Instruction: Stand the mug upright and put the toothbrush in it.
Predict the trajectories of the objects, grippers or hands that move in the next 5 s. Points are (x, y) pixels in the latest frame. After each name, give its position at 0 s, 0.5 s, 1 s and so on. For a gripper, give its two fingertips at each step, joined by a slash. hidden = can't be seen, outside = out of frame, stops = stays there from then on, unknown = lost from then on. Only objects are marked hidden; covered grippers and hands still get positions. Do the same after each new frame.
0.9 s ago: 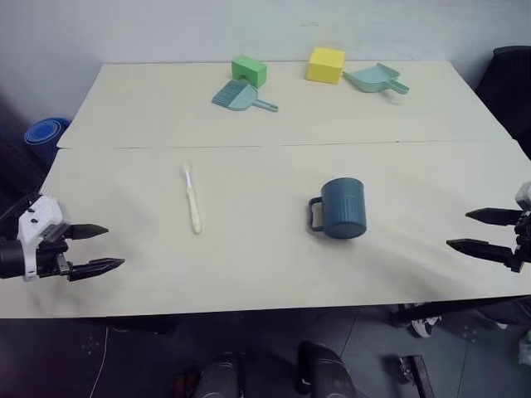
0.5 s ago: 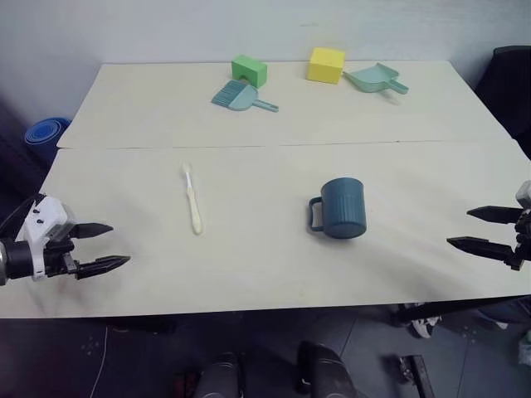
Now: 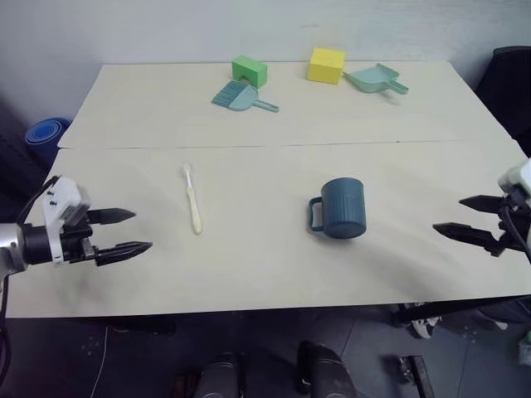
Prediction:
blue mug: (341, 208) (341, 208) hidden hidden (377, 209) (384, 210) (385, 205) (340, 177) (293, 166) (289, 174) (290, 181)
left gripper: (136, 214)/(153, 244) (219, 198)/(218, 240) (228, 197)/(226, 239) (237, 195)/(234, 238) (247, 192)/(243, 236) (251, 191)/(247, 235) (246, 189)/(243, 232) (227, 176)/(233, 216) (207, 168)/(221, 203) (191, 173)/(212, 202) (175, 187)/(205, 201)
right gripper: (458, 201)/(432, 226) (330, 182)/(312, 197) (338, 189)/(320, 207) (346, 196)/(328, 217) (355, 205)/(337, 230) (366, 201)/(350, 226) (369, 198)/(355, 226) (329, 180)/(317, 194) (291, 178)/(279, 185) (303, 197)/(287, 213) (330, 206)/(307, 237)

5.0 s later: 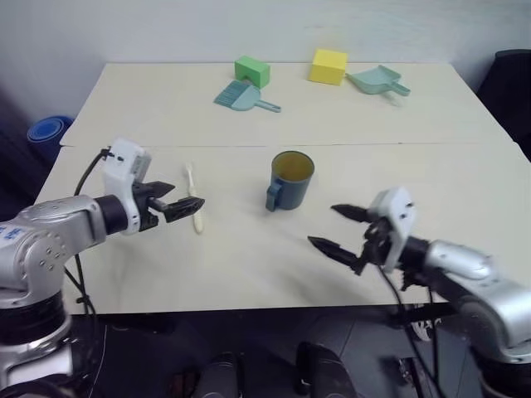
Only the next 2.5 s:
blue mug: (290, 181) (296, 181) (297, 181) (299, 180) stops
white toothbrush: (194, 199) (198, 198) (206, 195) (207, 147) (269, 117) (334, 116)
left gripper: (175, 187)/(205, 201) (204, 187)/(211, 193) (213, 187)/(216, 192) (210, 147)/(213, 150) (270, 121)/(273, 123) (335, 121)/(339, 124)
right gripper: (330, 206)/(307, 237) (345, 155)/(329, 202) (348, 152)/(332, 201) (380, 165)/(358, 204) (417, 164)/(385, 194) (446, 158)/(407, 182)

